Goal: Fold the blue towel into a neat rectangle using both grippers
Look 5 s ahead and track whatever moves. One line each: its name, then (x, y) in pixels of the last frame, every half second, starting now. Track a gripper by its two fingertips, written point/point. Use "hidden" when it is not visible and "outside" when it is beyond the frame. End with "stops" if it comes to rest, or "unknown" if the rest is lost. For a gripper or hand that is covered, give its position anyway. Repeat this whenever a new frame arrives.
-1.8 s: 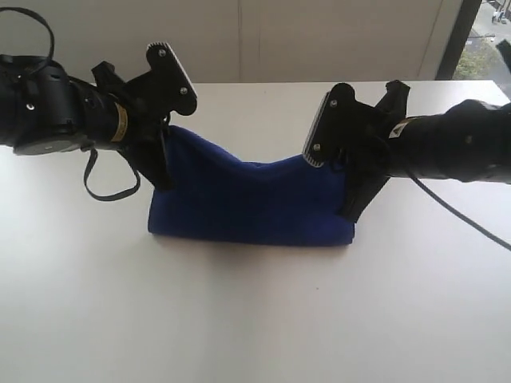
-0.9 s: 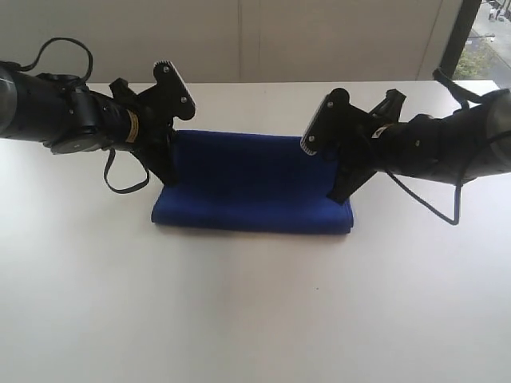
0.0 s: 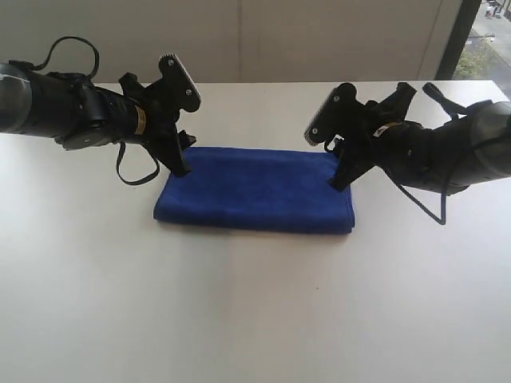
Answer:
robot's left gripper: (178, 116)/(199, 144) (150, 125)/(153, 127) (135, 173)/(137, 174) (164, 157)/(167, 157) (186, 186)/(188, 186) (184, 197)/(187, 196) (183, 199)/(185, 198) (181, 201)/(183, 201) (180, 204)/(183, 203) (184, 205)/(186, 205) (179, 196)/(186, 195)
robot's right gripper: (338, 145)/(356, 119) (347, 133)/(348, 132) (322, 151)/(322, 151) (337, 182)/(338, 182) (334, 194)/(334, 194) (335, 191)/(335, 191) (336, 189)/(336, 189) (336, 190)/(336, 190) (335, 189)/(335, 189) (335, 185)/(335, 185) (336, 177)/(336, 177)

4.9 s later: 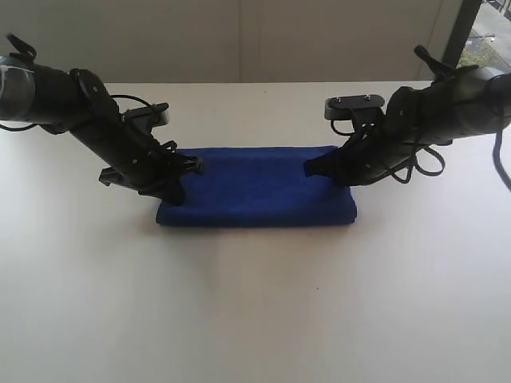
robot's left gripper: (181, 200)/(184, 199) (165, 175)/(183, 173) (85, 148)/(88, 147) (18, 161)/(22, 160) outside outside outside stops
robot's right gripper: (336, 182)/(336, 182) (342, 154)/(342, 154) (409, 158)/(409, 159) (475, 129)/(475, 129) outside outside outside outside outside outside outside

